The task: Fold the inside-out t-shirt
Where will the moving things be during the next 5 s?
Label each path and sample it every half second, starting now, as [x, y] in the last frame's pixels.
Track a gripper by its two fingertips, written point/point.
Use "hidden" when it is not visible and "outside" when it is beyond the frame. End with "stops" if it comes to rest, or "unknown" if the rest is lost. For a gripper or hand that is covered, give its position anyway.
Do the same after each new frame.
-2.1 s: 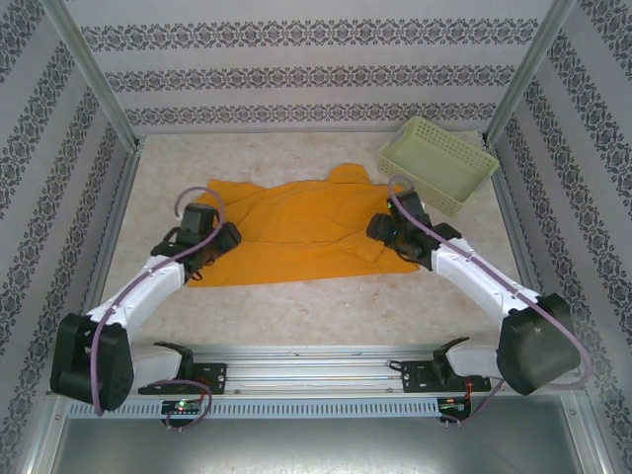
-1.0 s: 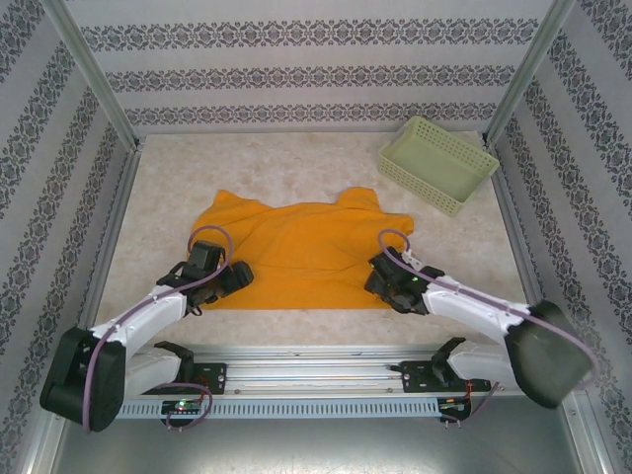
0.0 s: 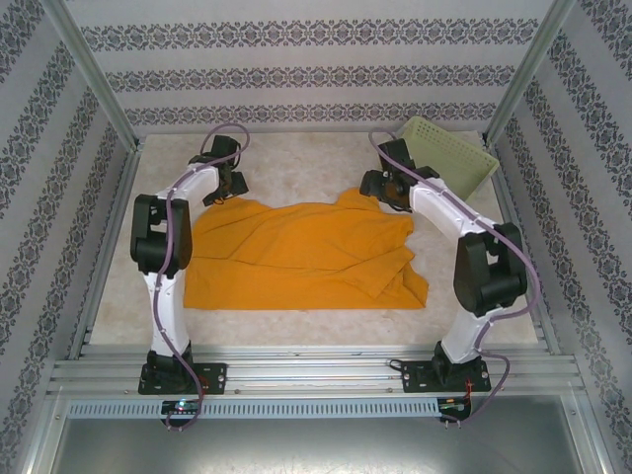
robot's left gripper: [212, 198]/[235, 190] [218, 200]/[227, 196] [217, 202]/[217, 202] [188, 186]/[188, 186] [193, 199]/[193, 199] [192, 216]/[192, 216] [185, 210]/[185, 210] [193, 271]/[199, 264] [193, 259]/[197, 254] [197, 258]/[197, 258] [191, 230]/[192, 230]
robot's right gripper: [369, 187]/[392, 195] [364, 188]/[385, 194] [365, 193]/[369, 194] [384, 155]/[384, 155] [370, 185]/[370, 185] [380, 225]/[381, 225] [380, 206]/[380, 206] [382, 268]/[399, 274] [346, 221]/[371, 224] [343, 227]/[359, 228] [378, 194]/[378, 194]

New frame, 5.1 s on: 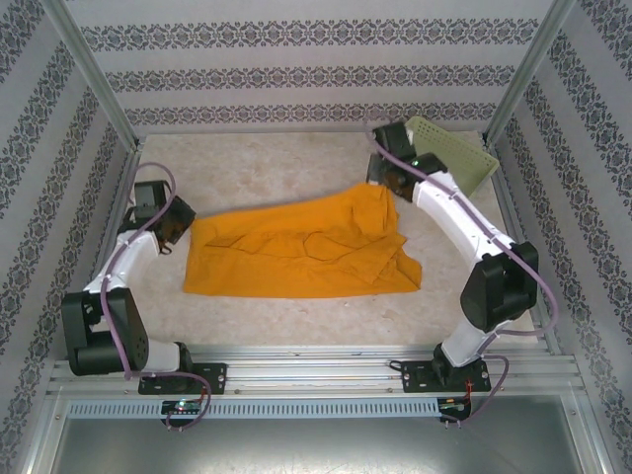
orange t-shirt: [308, 248] [303, 231] [305, 240] [307, 249] [308, 255] [308, 255] [307, 254] [303, 254] stops
robot's left gripper: [187, 216]/[187, 216] [185, 184]/[185, 184] [192, 187]/[193, 187] [190, 218]/[190, 218] [198, 256]/[199, 255] [196, 230]/[207, 221] [219, 244]/[233, 235] [210, 249]/[225, 238] stops
robot's right gripper: [384, 171]/[384, 171] [371, 131]/[371, 131] [367, 144]/[367, 144] [382, 188]/[382, 188] [377, 255]/[386, 256] [387, 229]/[406, 235] [388, 247]/[398, 251] [404, 243]/[415, 249] [388, 252]/[397, 256] [391, 253]/[391, 253] [396, 266]/[399, 267]

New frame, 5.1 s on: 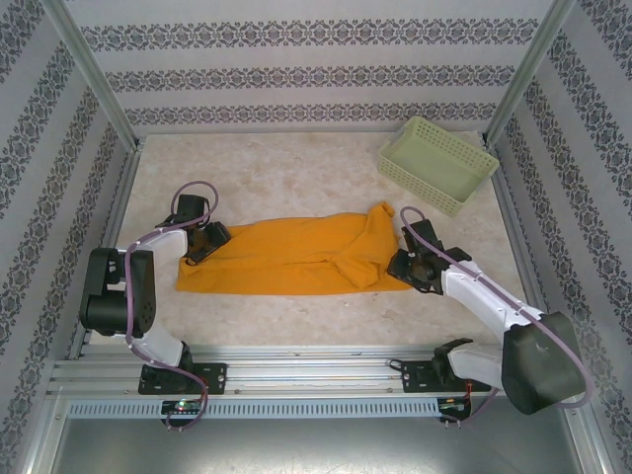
orange t-shirt: [301, 255] [301, 255] [301, 255] [297, 256] [325, 262] [316, 262] [295, 270] [288, 272] stops
robot's left gripper: [208, 249]/[223, 238] [208, 246]/[225, 235] [206, 255]/[223, 242] [206, 257]/[222, 244] [217, 257]/[237, 245] [221, 271]/[237, 263] [228, 278]/[238, 272] [229, 277]/[237, 273] [220, 276]/[233, 269] [247, 255]/[269, 252] [266, 260]/[274, 260]
robot's right gripper: [395, 268]/[406, 273] [379, 238]/[410, 250] [374, 244]/[392, 249] [374, 244]/[376, 244] [413, 228]/[415, 228] [362, 212]/[364, 211] [298, 239]/[300, 239] [266, 245]/[267, 245] [246, 245]/[266, 244] [304, 226]/[322, 227] [307, 231]/[324, 231]

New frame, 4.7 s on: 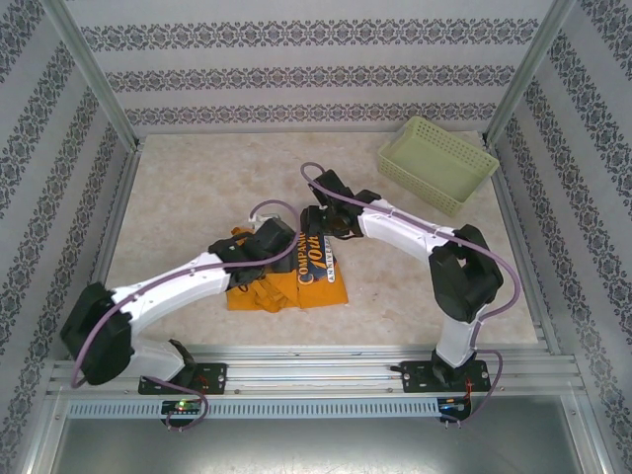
orange t-shirt: [284, 271] [283, 272] [278, 275] [278, 275] [282, 278] [285, 283] [289, 287] stops
robot's left gripper: [265, 254]/[289, 254] [251, 271]/[252, 271] [208, 294]/[225, 289] [244, 283]/[260, 280] [222, 297]/[233, 293] [212, 276]/[227, 270] [229, 278]/[237, 275] [248, 233]/[269, 227] [249, 254]/[271, 250] [260, 231]/[283, 230] [274, 229]/[279, 229]
robot's right gripper: [307, 225]/[324, 226] [314, 235]/[330, 236] [322, 237]/[337, 237] [294, 229]/[310, 228] [327, 249]/[341, 250] [288, 242]/[305, 239] [312, 282]/[330, 280] [317, 262]/[345, 264] [321, 262]/[342, 265] [319, 242]/[338, 244] [326, 247]/[342, 249]

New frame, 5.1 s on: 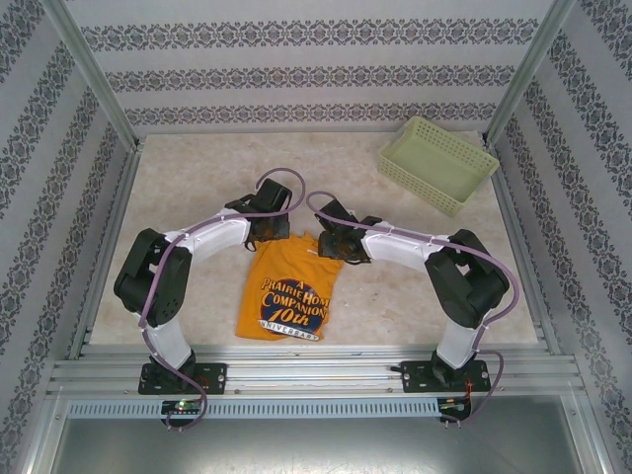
orange t-shirt: [290, 286] [289, 284] [287, 281] [286, 280] [286, 280] [285, 280] [291, 257] [297, 186] [293, 230] [289, 275] [297, 277]
robot's left gripper: [276, 229]/[278, 229] [265, 222]/[265, 222] [246, 227]/[247, 226] [244, 229]/[264, 223] [242, 252]/[263, 246] [254, 251]/[262, 249] [264, 231]/[264, 231] [259, 173]/[259, 173] [269, 242]/[269, 242] [267, 230]/[268, 230] [281, 242]/[286, 241]
robot's right gripper: [326, 248]/[342, 249] [334, 242]/[334, 242] [312, 216]/[312, 216] [320, 223]/[340, 222] [314, 249]/[342, 251] [318, 253]/[327, 254] [324, 233]/[324, 233] [331, 169]/[331, 169] [325, 241]/[326, 241] [322, 249]/[322, 249] [348, 255]/[348, 255]

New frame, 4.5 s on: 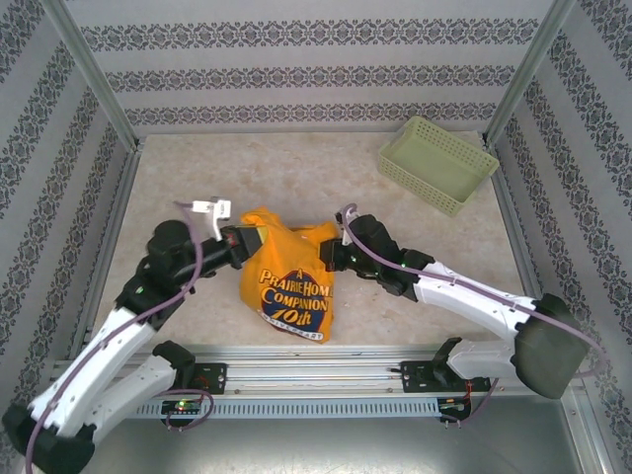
orange t-shirt: [289, 275] [297, 277] [304, 279] [310, 281] [309, 281] [299, 234] [296, 231] [296, 252] [294, 222] [290, 263] [292, 270]
robot's left gripper: [266, 230]/[267, 230] [281, 242]/[286, 242] [267, 238]/[293, 236] [284, 246]/[294, 244] [282, 245]/[283, 245] [262, 178]/[263, 178] [274, 255]/[275, 254] [270, 257]/[271, 257] [265, 198]/[266, 198] [260, 248]/[261, 248] [258, 258]/[259, 257]
robot's right gripper: [321, 248]/[321, 248] [348, 255]/[348, 255] [348, 254]/[349, 254] [344, 251]/[344, 251] [341, 246]/[341, 246] [326, 181]/[327, 181] [329, 244]/[329, 244] [329, 251]/[329, 251] [325, 187]/[326, 187] [328, 244]/[328, 244] [324, 246]/[324, 246]

